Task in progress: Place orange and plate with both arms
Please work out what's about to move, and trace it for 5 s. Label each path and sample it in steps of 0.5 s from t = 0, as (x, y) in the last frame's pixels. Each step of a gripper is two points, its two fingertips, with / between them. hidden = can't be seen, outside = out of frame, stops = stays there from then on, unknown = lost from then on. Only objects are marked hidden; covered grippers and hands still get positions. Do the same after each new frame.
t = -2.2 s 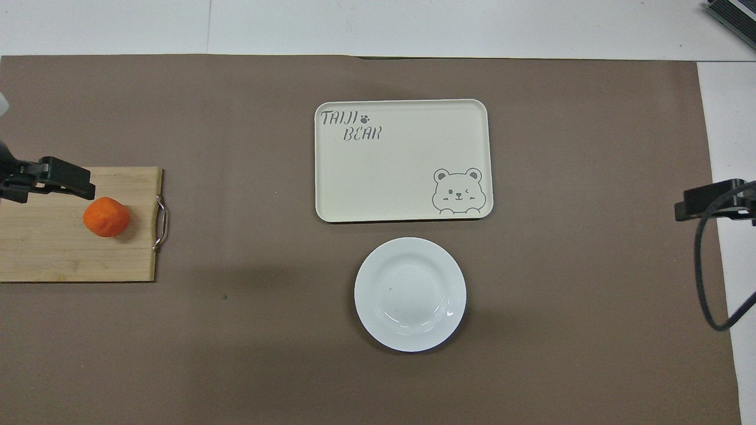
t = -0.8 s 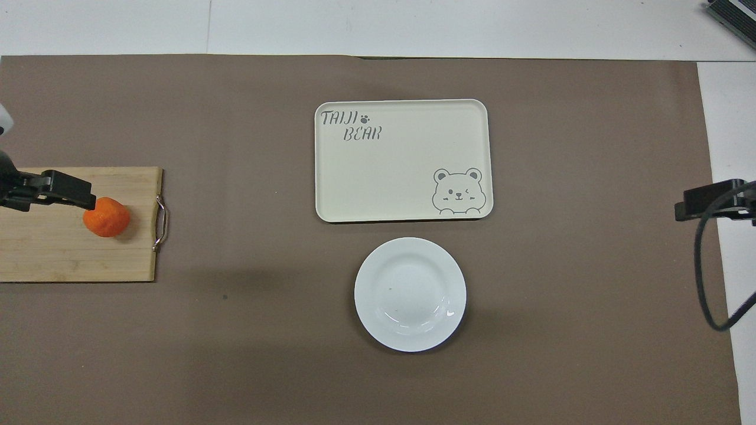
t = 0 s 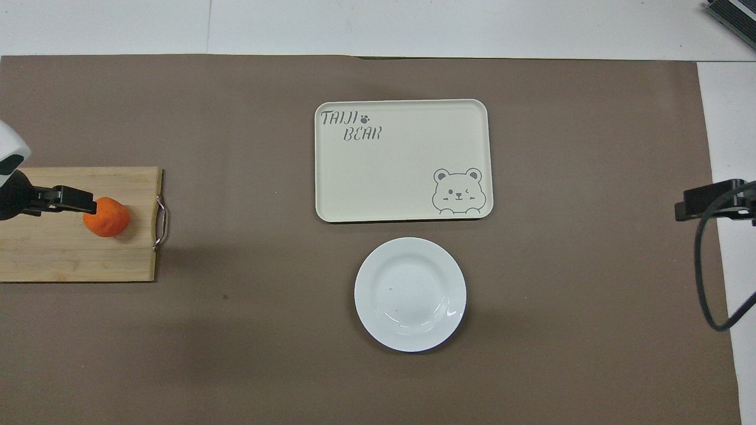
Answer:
orange: (106, 217) (106, 217) (106, 217) (101, 214) (73, 201) (59, 192) (86, 192) (180, 207) (271, 237) hidden hidden
robot's left gripper: (89, 206)/(36, 209) (106, 206)/(60, 208) (127, 214)/(86, 215) (126, 212)/(89, 213) (105, 197)/(65, 197) (70, 187)/(22, 186) (123, 188)/(72, 186) (213, 206)/(164, 199) (295, 232)/(251, 224) (363, 260)/(323, 254) (403, 269)/(365, 264)

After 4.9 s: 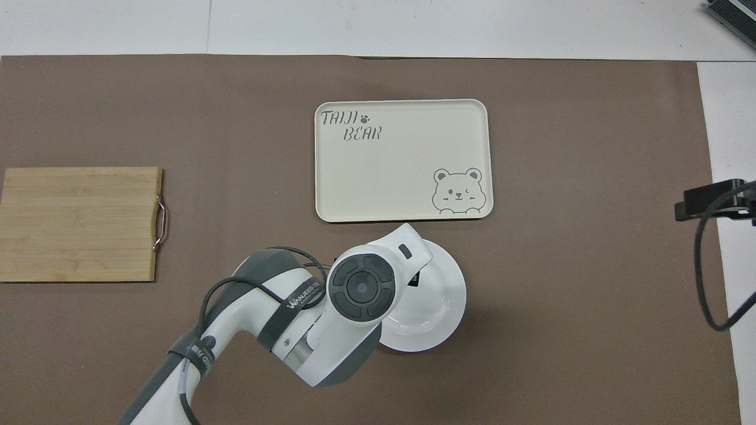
orange: hidden hidden hidden (402, 270) (403, 270) (403, 270) (403, 270) (403, 270) (400, 270) (393, 268) (397, 237)
white round plate: (410, 294) (410, 294) (410, 294) (410, 294) (410, 294) (410, 294) (410, 294) (410, 294) (408, 293) (405, 289) (412, 257)
robot's left gripper: (398, 269)/(359, 264) (422, 273)/(385, 269) (410, 256)/(366, 254) (317, 201)/(268, 202) (207, 168)/(155, 169) (108, 180)/(55, 178) (82, 189)/(23, 190) (66, 208)/(2, 210) (66, 211)/outside (56, 211)/outside (56, 211)/outside
robot's right gripper: (754, 218)/(682, 212) outside/(686, 212) (729, 225)/(667, 216) (634, 229)/(591, 222) (549, 244)/(523, 246) (503, 269)/(486, 270) (479, 284)/(464, 284) (462, 294)/(446, 292) (449, 298)/(438, 297) (443, 294)/(442, 294) (449, 263)/(449, 263)

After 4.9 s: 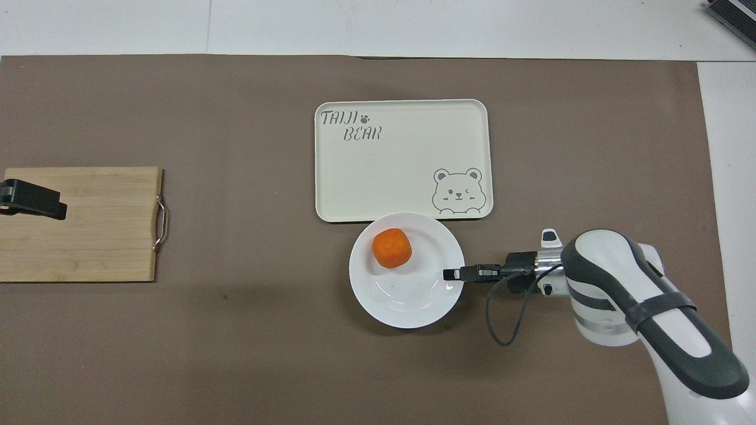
orange: (391, 248) (422, 192) (425, 135) (395, 141) (382, 149) stops
white round plate: (406, 270) (432, 203) (433, 159) (409, 162) (403, 167) stops
robot's right gripper: (445, 273)/(444, 273) (469, 216)/(469, 216) (468, 177)/(467, 176) (443, 181)/(442, 180) (437, 182)/(436, 181) (446, 185)/(434, 173) (488, 176)/(463, 161) (555, 172)/(515, 164) (642, 194)/(591, 191) (714, 214)/(649, 213) (734, 218)/(668, 216)

